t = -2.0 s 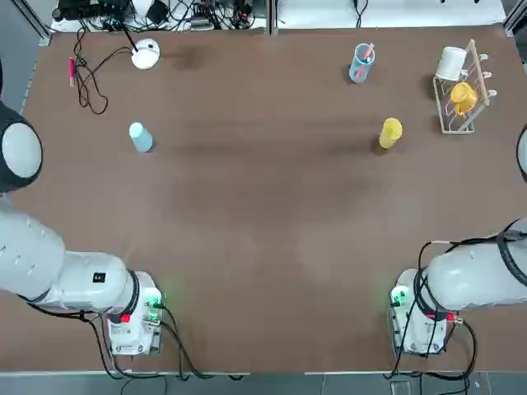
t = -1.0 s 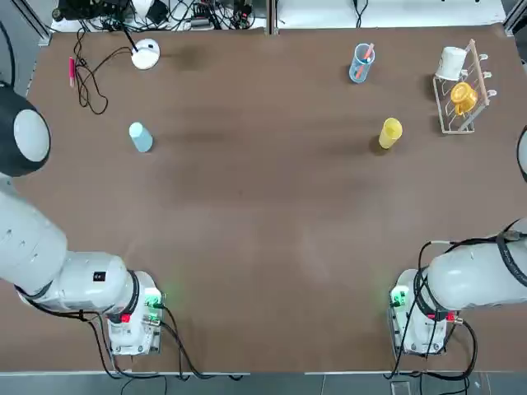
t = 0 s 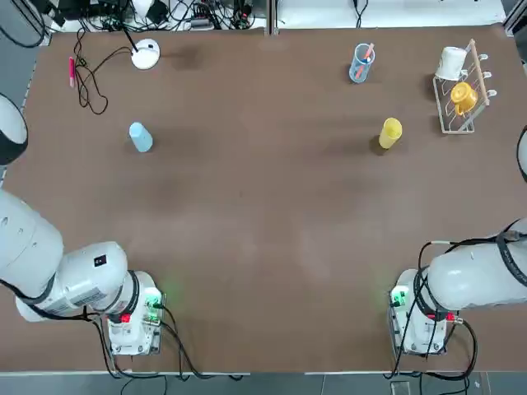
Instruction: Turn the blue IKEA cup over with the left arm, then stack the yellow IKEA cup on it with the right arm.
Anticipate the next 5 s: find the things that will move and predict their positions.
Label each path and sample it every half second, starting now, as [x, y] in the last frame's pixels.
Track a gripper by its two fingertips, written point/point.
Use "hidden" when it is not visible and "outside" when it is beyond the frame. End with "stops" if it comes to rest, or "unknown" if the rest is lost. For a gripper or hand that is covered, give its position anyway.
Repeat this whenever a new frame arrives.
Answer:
left gripper: [66, 18]/[61, 26] [72, 48]/[65, 61] [83, 77]/[73, 94] [96, 95]/[86, 115] [111, 113]/[102, 134] [126, 121]/[119, 145] [131, 124]/[125, 148] [137, 124]/[131, 149] [143, 124]/[137, 149] [148, 126]/[143, 148] [152, 128]/[147, 146]
right gripper: outside outside outside outside outside [438, 3]/[471, 4] [436, 14]/[469, 14] [426, 41]/[456, 40] [415, 68]/[444, 67] [409, 87]/[436, 86] [407, 92]/[434, 90]

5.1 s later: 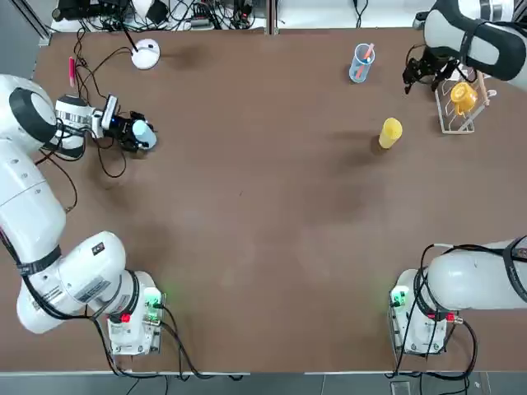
light blue plastic cup: [144, 134] [146, 124] [142, 104] [141, 89] [147, 76] [173, 67] [202, 77] [230, 102] [242, 117] [251, 130] [259, 143]
left gripper: [153, 128]/[148, 146] [155, 118]/[149, 135] [152, 98]/[146, 116] [150, 83]/[145, 101] [153, 69]/[150, 90] [175, 59]/[173, 82] [213, 72]/[196, 90] [237, 99]/[226, 114] [249, 114]/[238, 128] [259, 126]/[245, 139] [269, 138]/[253, 149]
right gripper: [407, 93]/[433, 91] [407, 94]/[433, 92] [402, 108]/[427, 105] [400, 117]/[423, 114] [397, 123]/[419, 121] [394, 127]/[415, 124] [393, 128]/[407, 128] [392, 130]/[400, 129] [395, 129]/[400, 128] [398, 128]/[403, 127] [401, 127]/[405, 125]

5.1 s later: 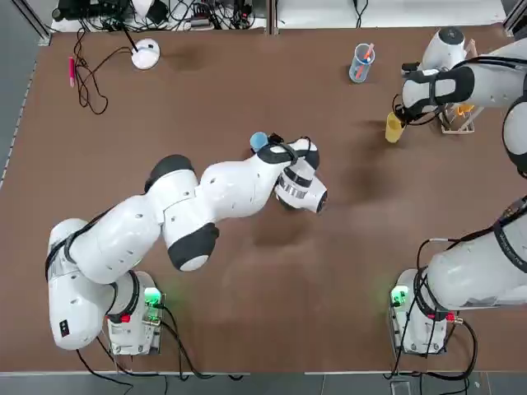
yellow plastic cup: [395, 127] [396, 115] [395, 109] [391, 108] [382, 104] [374, 100] [358, 87] [336, 79] [310, 85] [289, 103] [277, 118]
left gripper: [271, 140]/[254, 151] [271, 134]/[253, 151] [270, 128]/[253, 149] [265, 117]/[249, 137] [249, 98]/[234, 115] [233, 79]/[219, 92] [202, 61]/[198, 70] outside outside outside outside
right gripper: [402, 127]/[406, 125] [404, 115]/[408, 113] [402, 109]/[406, 108] [399, 108]/[403, 106] [390, 104]/[394, 102] [382, 100]/[386, 99] [366, 88]/[370, 86] [344, 80]/[348, 79] [318, 86]/[322, 84] [296, 103]/[300, 102] [285, 118]/[289, 117]

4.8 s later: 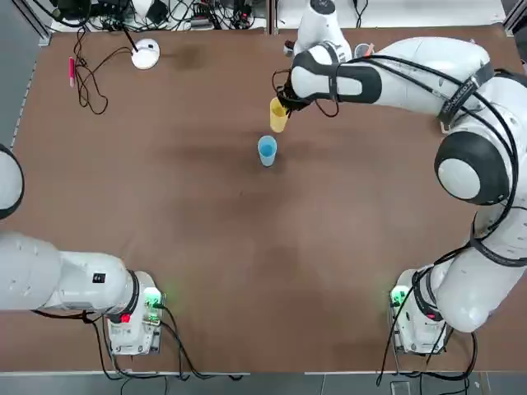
yellow plastic cup: [279, 114] [275, 124] [270, 133] [268, 139] [268, 139] [268, 139] [267, 147] stops
right gripper: [287, 115]/[291, 114] [282, 123]/[286, 122] [277, 131]/[281, 131] [274, 136]/[278, 137] [274, 136]/[278, 137] [274, 136]/[278, 137] [266, 132]/[286, 138] [282, 109]/[305, 114] [312, 81]/[335, 85] [361, 58]/[383, 60] [420, 33]/[446, 31]

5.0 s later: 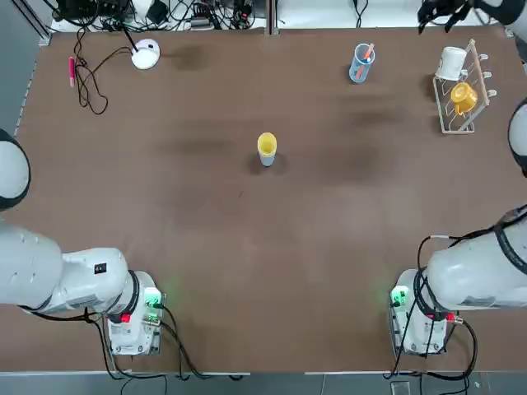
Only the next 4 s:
right gripper: [420, 33]/[446, 31] [448, 12]/[479, 12] [445, 10]/[477, 11] [443, 9]/[475, 10] [441, 8]/[473, 10] [439, 8]/[472, 10] [438, 8]/[471, 10] [437, 8]/[470, 10] outside

